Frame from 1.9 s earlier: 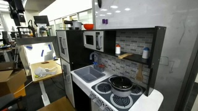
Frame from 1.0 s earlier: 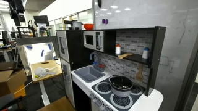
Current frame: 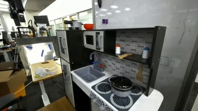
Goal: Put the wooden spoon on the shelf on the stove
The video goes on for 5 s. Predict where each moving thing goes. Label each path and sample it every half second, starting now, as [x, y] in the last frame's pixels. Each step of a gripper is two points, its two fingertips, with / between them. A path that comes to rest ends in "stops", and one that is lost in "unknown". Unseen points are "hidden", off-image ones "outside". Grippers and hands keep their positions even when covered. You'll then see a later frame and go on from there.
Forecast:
black robot gripper: [18, 26]/[24, 22] [26, 28]/[32, 25] [34, 30]/[41, 29] [40, 33]/[46, 31] [41, 33]/[47, 31] [42, 34]/[48, 31] [55, 36]/[64, 34] [71, 38]/[82, 36] [85, 46]/[95, 45] [94, 51]/[104, 51] [97, 52]/[109, 53]

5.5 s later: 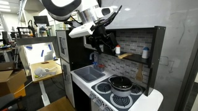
wooden spoon: [125, 55] [125, 55] [125, 55] [125, 55] [125, 55] [125, 55] [125, 55] [125, 55] [127, 56] [126, 56] [121, 56]
black robot gripper: [100, 54]/[114, 54] [105, 54]/[119, 54] [109, 54]/[122, 54] [112, 55]/[125, 55] [113, 56]/[127, 57] [115, 57]/[128, 58] [116, 58]/[128, 59] [118, 59]/[128, 60] [122, 60]/[127, 60] [121, 60]/[127, 60] [115, 60]/[121, 60]

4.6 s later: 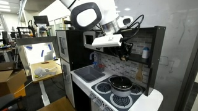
wooden spoon: [126, 56] [119, 56] [108, 53] [99, 53] [92, 62] [90, 67] [89, 70] [89, 73] [92, 77] [94, 80] [96, 80]
black robot gripper: [121, 60]/[127, 60] [113, 60]/[119, 60] [101, 56]/[106, 57] [92, 55]/[96, 57] [86, 64]/[88, 65] [84, 68]/[87, 70] [84, 72]/[86, 74] [84, 75]/[86, 77] [86, 80]/[88, 82] [88, 84]/[90, 86] [90, 83]/[93, 85]

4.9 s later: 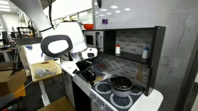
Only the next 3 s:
wooden spoon: [96, 80] [98, 80] [100, 80] [102, 80] [103, 82] stops
black robot gripper: [90, 83]/[93, 85] [92, 83]/[95, 85] [95, 83]/[97, 85] [96, 83]/[100, 86] [94, 82]/[102, 87] [90, 80]/[100, 85] [79, 73]/[88, 80]

